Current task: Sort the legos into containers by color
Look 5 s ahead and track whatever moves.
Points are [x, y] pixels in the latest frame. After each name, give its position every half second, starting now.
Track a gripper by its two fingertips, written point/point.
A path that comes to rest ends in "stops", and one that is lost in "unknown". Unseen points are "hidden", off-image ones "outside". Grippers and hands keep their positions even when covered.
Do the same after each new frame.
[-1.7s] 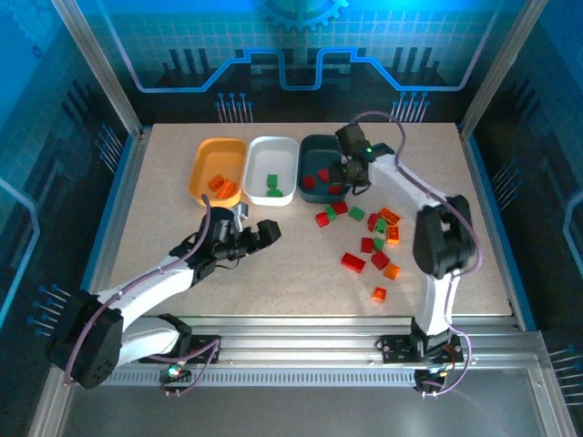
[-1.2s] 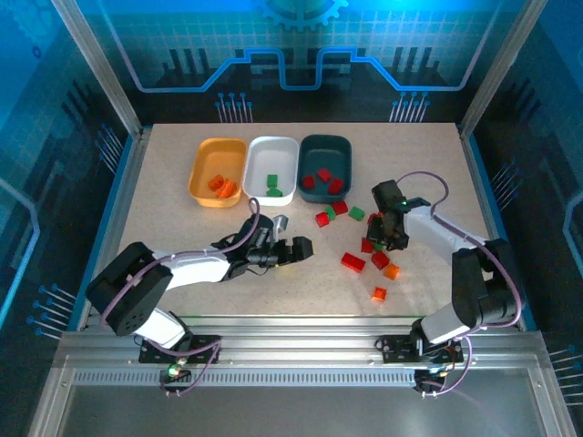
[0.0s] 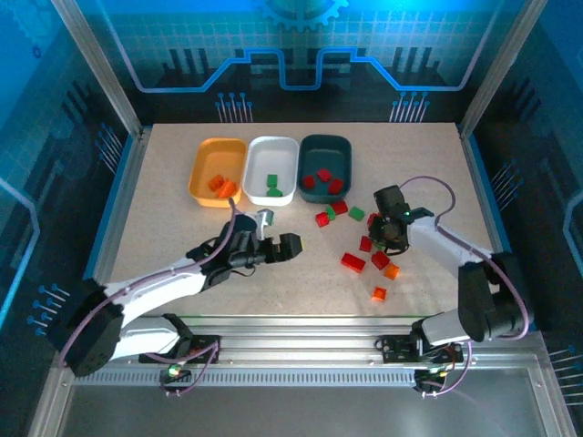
green lego brick: [379, 245] hidden hidden [285, 190] [285, 190] [285, 190] [285, 190] [285, 190] hidden hidden hidden
orange square lego brick: [391, 271] [391, 271] [391, 271] [391, 271] [391, 271] [391, 271] [391, 271] [322, 220] [254, 196] [227, 187] [227, 190]
robot's left gripper: [278, 247]/[301, 243] [215, 250]/[235, 229] [215, 269]/[233, 247] [244, 262]/[267, 251] [290, 268]/[313, 268] [283, 264]/[308, 264] [278, 263]/[303, 262] [204, 248]/[217, 224] [207, 277]/[215, 250] [213, 278]/[222, 251] [216, 272]/[227, 248]
robot's right gripper: [376, 235]/[384, 238] [302, 186]/[310, 187] [272, 170]/[283, 170] [300, 185]/[313, 185] [396, 252]/[414, 261] [386, 268]/[402, 276] [387, 270]/[396, 275] [326, 221]/[336, 220] [237, 185]/[246, 183] [225, 188]/[235, 184] [234, 187]/[246, 182]

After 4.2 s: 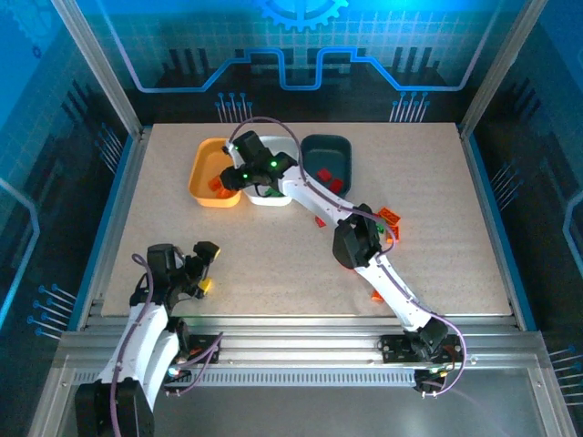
red square lego brick: hidden hidden hidden [378, 257] [380, 258] [381, 256] hidden [325, 173] stops
robot's left gripper: [210, 278]/[218, 251] [214, 277]/[223, 251] [230, 261]/[247, 242] [274, 257]/[298, 252] [278, 261]/[302, 256] [275, 262]/[299, 258] [236, 250]/[258, 235] [225, 269]/[244, 251] [264, 261]/[290, 254] [279, 246]/[304, 243] [261, 250]/[286, 246]
robot's right gripper: [224, 181]/[232, 178] [222, 186]/[236, 180] [265, 186]/[279, 181] [362, 239]/[382, 240] [373, 258]/[392, 260] [382, 258]/[391, 259] [349, 213]/[359, 213] [326, 176]/[338, 177] [342, 194]/[356, 195] [344, 254]/[365, 251] [335, 268]/[353, 263]

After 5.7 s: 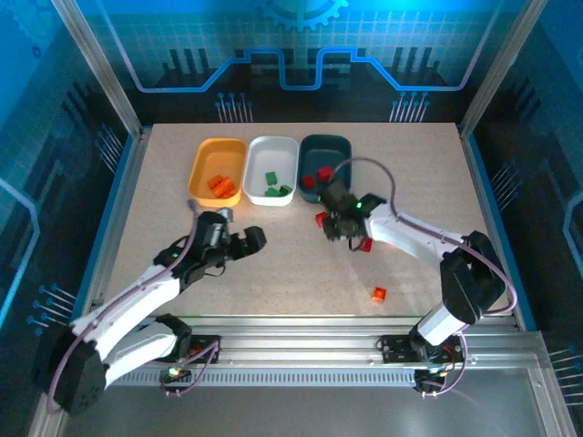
red square lego brick: [365, 244] [365, 244] [365, 244] [365, 244] hidden hidden [324, 169] stops
robot's left gripper: [236, 247]/[262, 237] [218, 266]/[242, 250] [227, 267]/[250, 251] [254, 267]/[279, 258] [255, 265]/[281, 257] [197, 232]/[222, 217] [222, 258]/[242, 243] [278, 263]/[302, 261] [356, 279]/[382, 292] [360, 284]/[384, 297] [366, 285]/[388, 297]
robot's right gripper: [333, 230]/[343, 228] [327, 171]/[337, 171] [334, 178]/[352, 178] [356, 236]/[377, 238] [359, 240]/[367, 241] [336, 186]/[344, 186] [322, 167]/[333, 168] [338, 176]/[353, 177] [404, 186]/[421, 195] stops

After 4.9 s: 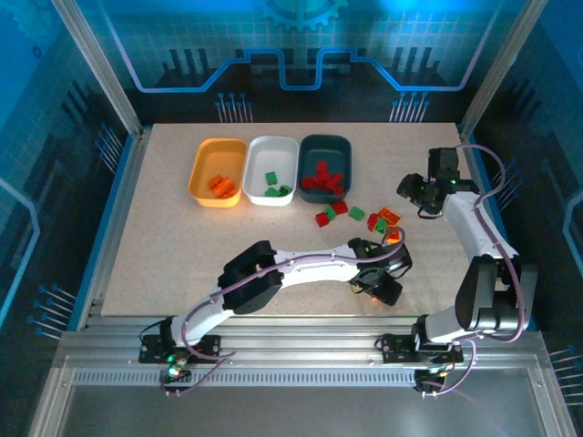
orange square lego brick: [379, 294] [377, 294] hidden hidden hidden hidden [234, 169] [234, 169] hidden hidden hidden
robot's left gripper: [366, 285]/[388, 297] [366, 286]/[384, 296] [367, 286]/[375, 291] [350, 277]/[358, 282] [263, 188]/[272, 189] [213, 166]/[221, 163] [208, 169]/[231, 161] [215, 162]/[241, 149] [225, 181]/[249, 168] [227, 177]/[250, 163] [227, 177]/[250, 163]
robot's right gripper: [404, 190]/[420, 200] [404, 189]/[420, 199] [404, 188]/[419, 198] [403, 186]/[418, 196] [394, 187]/[410, 196] [350, 208]/[366, 213] [317, 220]/[334, 219] [311, 223]/[327, 221] [309, 226]/[325, 222] [313, 218]/[329, 212] [304, 227]/[319, 221]

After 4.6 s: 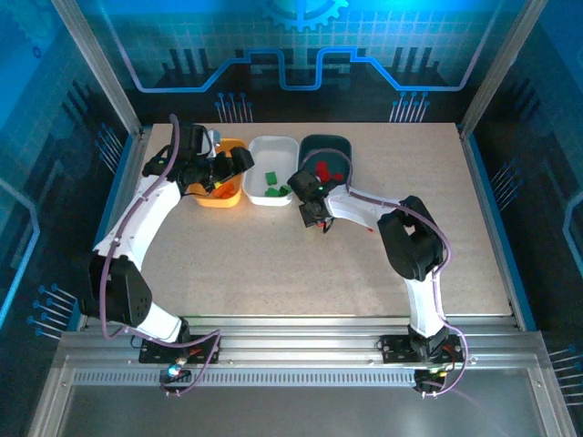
red square lego brick: [322, 219] hidden hidden hidden [336, 174] [343, 174] stops
green lego brick: hidden hidden hidden hidden [318, 215] hidden hidden hidden hidden [274, 182] [275, 184]
robot's left gripper: [227, 177]/[250, 163] [227, 177]/[250, 163] [227, 177]/[250, 163] [234, 179]/[257, 167] [265, 203]/[290, 196] [301, 222]/[325, 225] [304, 217]/[324, 219] [311, 213]/[321, 214] [306, 216]/[315, 217] [267, 167]/[276, 167] [269, 180]/[280, 179]
robot's right gripper: [313, 217]/[328, 212] [303, 228]/[318, 222] [302, 226]/[312, 223] [317, 177]/[328, 176] [326, 179]/[340, 179] [358, 201]/[376, 204] [370, 214]/[388, 218] stops

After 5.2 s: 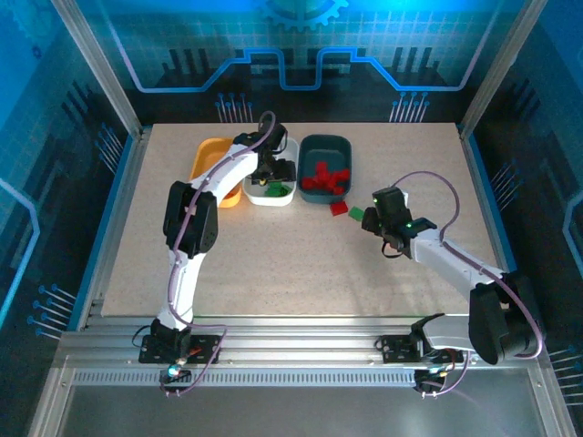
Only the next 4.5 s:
orange lego brick: [393, 235] [393, 235] [393, 235] [391, 234] hidden [241, 189] [219, 191] [214, 193] [209, 196] [209, 196]
robot's left gripper: [265, 180]/[288, 179] [254, 192]/[280, 182] [245, 237]/[270, 225] [247, 235]/[271, 223] [200, 229]/[221, 208] [191, 263]/[206, 237] [193, 263]/[209, 238] [200, 256]/[215, 232] [252, 254]/[275, 243] [274, 249]/[298, 240]
robot's right gripper: [371, 217]/[389, 222] [381, 222]/[397, 229] [387, 229]/[402, 238] [388, 233]/[397, 238] [361, 210]/[370, 213] [240, 195]/[248, 193] [223, 185]/[234, 182] [243, 185]/[259, 181] [379, 206]/[399, 215] [387, 211]/[406, 218]

